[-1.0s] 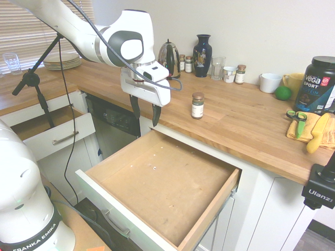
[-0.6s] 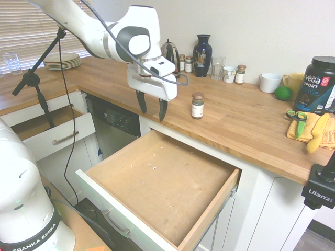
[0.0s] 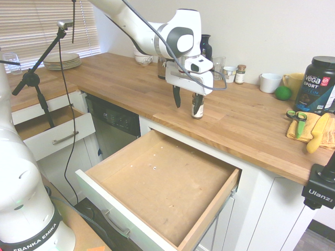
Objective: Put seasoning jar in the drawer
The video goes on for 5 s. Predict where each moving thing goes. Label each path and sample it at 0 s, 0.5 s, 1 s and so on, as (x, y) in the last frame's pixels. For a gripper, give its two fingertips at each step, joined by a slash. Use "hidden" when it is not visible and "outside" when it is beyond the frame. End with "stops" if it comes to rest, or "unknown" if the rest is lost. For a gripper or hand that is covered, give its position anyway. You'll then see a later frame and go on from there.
seasoning jar with copper lid: (197, 106) (197, 106) (197, 106) (196, 104) (194, 103) (188, 94) (167, 111) (163, 136) (162, 161) (163, 170) (162, 170)
gripper: (196, 112)/(181, 106) (205, 113)/(190, 107) (206, 115)/(191, 109) (201, 114)/(192, 110) (198, 111)/(191, 109) (193, 101)/(185, 99) (172, 117)/(165, 114) (165, 143)/(158, 140) (167, 169)/(160, 165) (167, 174)/(161, 170) (169, 173)/(160, 168)

